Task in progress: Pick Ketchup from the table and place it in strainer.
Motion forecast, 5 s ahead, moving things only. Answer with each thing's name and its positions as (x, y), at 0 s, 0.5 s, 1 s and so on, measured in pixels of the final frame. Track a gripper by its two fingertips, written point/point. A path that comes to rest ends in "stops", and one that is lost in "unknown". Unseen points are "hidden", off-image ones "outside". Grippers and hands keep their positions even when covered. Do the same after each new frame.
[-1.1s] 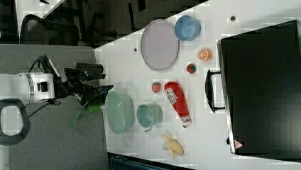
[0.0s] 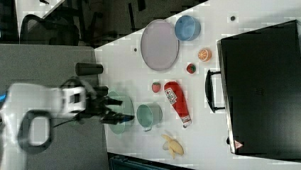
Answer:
red ketchup bottle: (177, 102) (177, 102) (177, 102) (177, 102) (164, 100) (151, 99) (137, 97) (116, 103) (99, 110) (112, 111) (120, 112)
black robot gripper: (122, 102)/(134, 117) (139, 99)/(148, 110) (156, 97)/(163, 103) (173, 94)/(177, 96) (164, 95)/(169, 97) (155, 96)/(159, 98) (146, 98)/(150, 99) (124, 105)/(128, 106) (107, 112)/(110, 113) (114, 113)/(118, 114) (107, 115)/(112, 117)

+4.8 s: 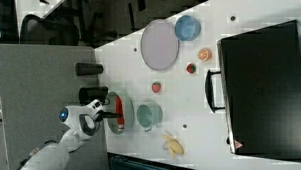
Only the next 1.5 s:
black robot gripper: (119, 115)/(123, 116) (89, 115)/(97, 119) (71, 107)/(81, 115) (85, 90)/(98, 105)

